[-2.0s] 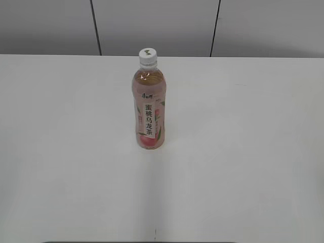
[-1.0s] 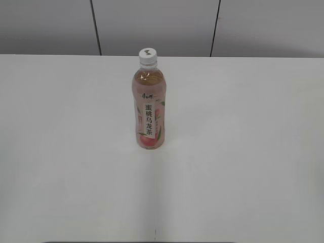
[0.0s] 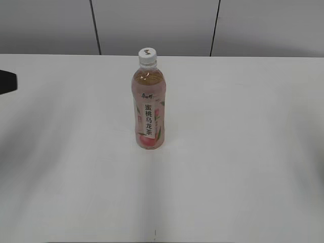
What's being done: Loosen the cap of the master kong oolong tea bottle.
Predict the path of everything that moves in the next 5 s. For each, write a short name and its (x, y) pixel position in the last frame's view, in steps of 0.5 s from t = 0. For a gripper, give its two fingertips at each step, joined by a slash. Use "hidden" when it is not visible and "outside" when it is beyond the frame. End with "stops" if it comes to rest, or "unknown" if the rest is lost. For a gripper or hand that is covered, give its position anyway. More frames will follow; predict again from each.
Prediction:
robot's left gripper: outside/(8, 77) (60, 82)/(76, 97) (75, 96)/(90, 108) (74, 96)/(90, 107) (74, 96)/(90, 107) (73, 97)/(89, 108) (76, 100)/(92, 112) (52, 114)/(70, 125) (48, 79)/(73, 87) (85, 81)/(105, 97) (100, 90)/(120, 107)
robot's right gripper: outside (307, 66)/outside (298, 61)/outside stops

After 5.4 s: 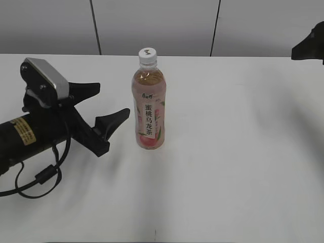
white bottle cap: (148, 56) (148, 56) (148, 56) (148, 56) (148, 56) (148, 55) (148, 56) (149, 57) (152, 57) (157, 58) (161, 59)
robot's left gripper: (104, 91)/(124, 108) (115, 94)/(133, 111) (127, 91)/(144, 108) (136, 94)/(152, 111) (148, 90)/(162, 106) (154, 85)/(167, 100) (158, 89)/(168, 100) (155, 88)/(165, 101) (164, 92)/(173, 106) stops
robot's right gripper: (296, 59)/(323, 62) (290, 49)/(316, 58) (280, 57)/(304, 67) (275, 67)/(299, 74) (276, 70)/(300, 75) (276, 70)/(300, 75) (270, 61)/(293, 61) (228, 55)/(249, 48) (203, 49)/(226, 47) (173, 43)/(199, 42) (156, 48)/(183, 50)

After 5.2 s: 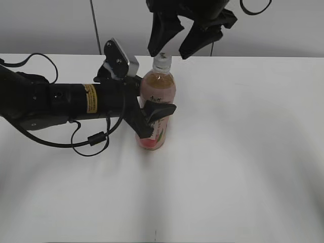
white bottle cap: (163, 59) (163, 59) (163, 59) (163, 59) (163, 60) (162, 60) (160, 59) (158, 58) (158, 55) (168, 43) (202, 33)
robot's right gripper: (156, 53)/(181, 55) (154, 57)/(179, 58) (151, 52)/(176, 54) (151, 60)/(172, 61) (155, 61)/(168, 61) (158, 64)/(164, 57) (159, 66)/(158, 55) (162, 70)/(152, 58) (164, 69)/(154, 57) (170, 57)/(161, 45) (197, 41)/(198, 31)

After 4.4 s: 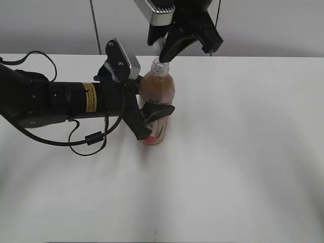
peach oolong tea bottle: (156, 104) (158, 102) (155, 94) (150, 85) (147, 94) (146, 99) (146, 101) (148, 103) stops
white bottle cap: (161, 45) (195, 35) (230, 66) (260, 115) (258, 135) (254, 138) (253, 139) (254, 143) stops
robot's left gripper: (164, 92)/(173, 107) (166, 90)/(175, 106) (162, 69)/(173, 80) (155, 70)/(167, 81) (154, 79)/(165, 90) (153, 85)/(164, 94) (153, 86)/(164, 96) (154, 86)/(166, 98) (154, 83)/(169, 97) (152, 87)/(166, 102) (144, 96)/(155, 112)
robot's right gripper: (166, 58)/(156, 45) (192, 46)/(190, 34) (221, 48)/(230, 42) (253, 120)/(262, 115) (251, 140)/(260, 137) (248, 141)/(257, 138) (246, 141)/(257, 137) (242, 143)/(261, 136) stops

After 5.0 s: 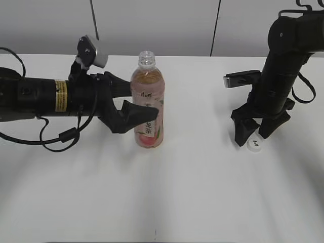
robot's left gripper: (144, 94)/(156, 110) (124, 92)/(135, 110) (83, 84)/(100, 95) (53, 78)/(70, 88) (49, 68)/(64, 86) (56, 60)/(72, 88) outside/(21, 73) outside outside stops
robot's right gripper: (241, 143)/(261, 137) (244, 136)/(264, 129) (259, 135)/(282, 130) (294, 145)/(323, 141) (304, 138)/outside (295, 129)/outside (297, 130)/outside outside outside outside outside

